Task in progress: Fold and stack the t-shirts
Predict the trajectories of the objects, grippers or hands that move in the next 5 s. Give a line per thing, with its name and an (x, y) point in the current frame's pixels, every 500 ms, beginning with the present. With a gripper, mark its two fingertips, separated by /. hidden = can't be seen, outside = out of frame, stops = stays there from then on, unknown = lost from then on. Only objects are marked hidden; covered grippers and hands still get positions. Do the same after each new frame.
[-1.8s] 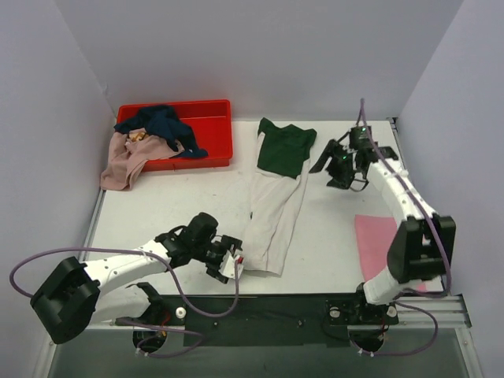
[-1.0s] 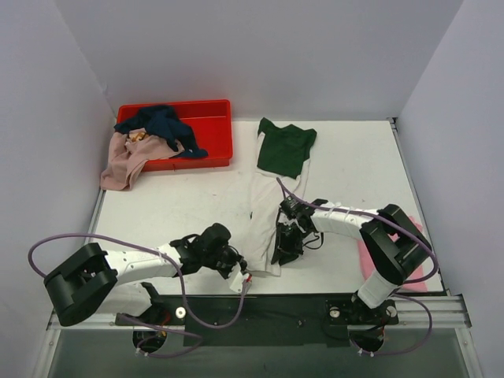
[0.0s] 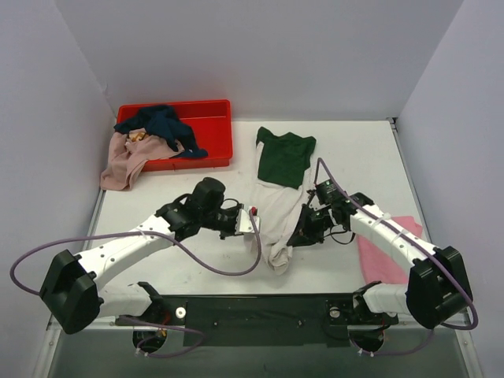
white and green printed t-shirt: (280, 195) (279, 216) (279, 216) (279, 216) (279, 216) (279, 214) (282, 196) (285, 185) stops
robot's left gripper: (254, 230)/(254, 230) (238, 277)/(238, 277) (262, 288)/(262, 288) (261, 286)/(243, 306) (254, 280)/(240, 298) (258, 278)/(258, 278) (260, 221)/(260, 221) (269, 195)/(269, 195) (269, 189)/(269, 191) (259, 164)/(264, 175) (272, 215)/(269, 227)
robot's right gripper: (287, 245)/(289, 246) (293, 286)/(295, 287) (292, 286)/(294, 287) (291, 285)/(302, 287) (287, 286)/(300, 291) (290, 277)/(292, 278) (297, 222)/(299, 224) (306, 202)/(308, 204) (304, 193)/(308, 196) (320, 178)/(327, 182) (299, 193)/(301, 194)

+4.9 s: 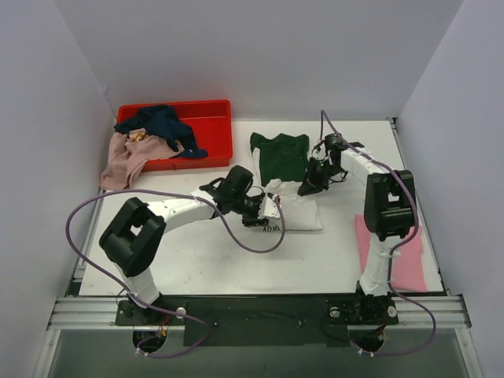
white and green printed t-shirt: (286, 183) (286, 183) (286, 183) (286, 183) (289, 197) stops
robot's left gripper: (271, 213)/(269, 225) (268, 220)/(265, 233) (270, 221)/(268, 233) (269, 226)/(269, 226) (261, 241)/(261, 243) (246, 212)/(250, 221) (264, 212)/(267, 215) (268, 206)/(272, 209) (267, 206)/(272, 209) (267, 206)/(267, 206) (258, 202)/(258, 202)
robot's right gripper: (299, 193)/(301, 194) (306, 186)/(315, 190) (314, 222)/(326, 229) (321, 225)/(323, 227) (314, 246)/(316, 248) (318, 225)/(329, 230) (315, 212)/(323, 216) (313, 215)/(319, 218) (313, 215)/(318, 218) (315, 214)/(317, 215) (316, 211)/(317, 212)

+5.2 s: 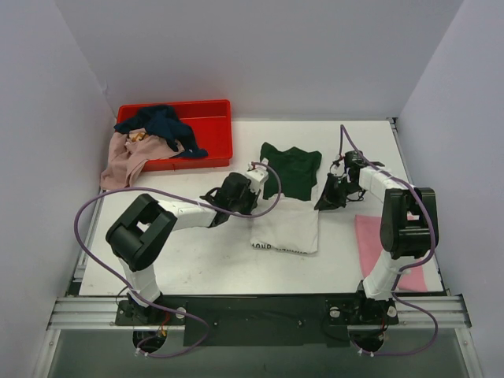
white and green printed t-shirt: (288, 200) (288, 200) (288, 200) (288, 200) (286, 201) (285, 219) (283, 224) (279, 218) (274, 210) (271, 206) (272, 203)
robot's left gripper: (256, 204)/(256, 204) (250, 191)/(259, 200) (262, 236)/(260, 250) (261, 242)/(260, 254) (259, 245)/(259, 245) (248, 247)/(248, 247) (254, 205)/(254, 205) (256, 183)/(256, 183) (243, 180)/(246, 183) (246, 173)/(248, 175) (242, 184)/(244, 185)
robot's right gripper: (315, 208)/(317, 209) (320, 204)/(332, 209) (309, 244)/(325, 252) (309, 250)/(316, 254) (312, 246)/(314, 248) (310, 254)/(312, 255) (315, 226)/(317, 227) (311, 196)/(312, 198) (312, 178)/(320, 184) (290, 184)/(292, 185) (288, 180)/(290, 181)

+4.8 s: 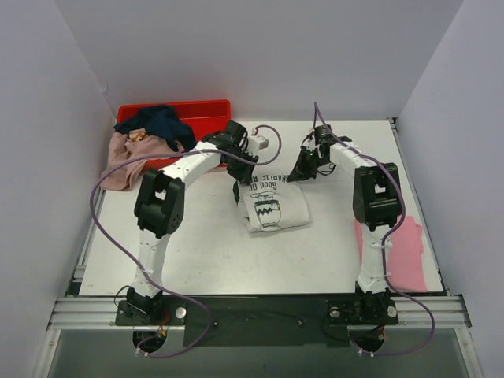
white and green printed t-shirt: (272, 203) (272, 202) (272, 202) (272, 203) (271, 205) (271, 206) (273, 209) (302, 220) (349, 241) (379, 250) (390, 253)
robot's left gripper: (247, 182)/(250, 183) (243, 171)/(248, 175) (251, 219)/(250, 232) (251, 232)/(251, 232) (242, 232)/(239, 240) (235, 197)/(239, 205) (222, 189)/(229, 193) (211, 175)/(219, 181) (209, 168)/(218, 175) (210, 167)/(220, 175) (213, 168)/(222, 176)
robot's right gripper: (287, 179)/(289, 180) (294, 173)/(303, 179) (294, 186)/(307, 195) (291, 199)/(295, 202) (289, 202)/(299, 211) (282, 195)/(293, 207) (279, 202)/(281, 203) (316, 205)/(319, 205) (364, 223)/(368, 221) (396, 233)/(400, 232) (415, 236)/(419, 235)

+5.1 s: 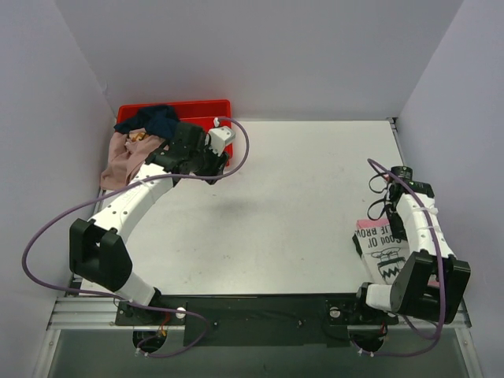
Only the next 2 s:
white and green printed t-shirt: (391, 254) (398, 256) (404, 258) stops
robot's left gripper: (213, 168)/(223, 176) (208, 171)/(218, 179) (155, 206)/(176, 216) (143, 214)/(168, 215) (141, 218)/(166, 216)
robot's right gripper: (410, 240)/(435, 234) (372, 187)/(408, 182) (298, 200)/(325, 188) (299, 208)/(325, 199) (313, 202)/(341, 197)

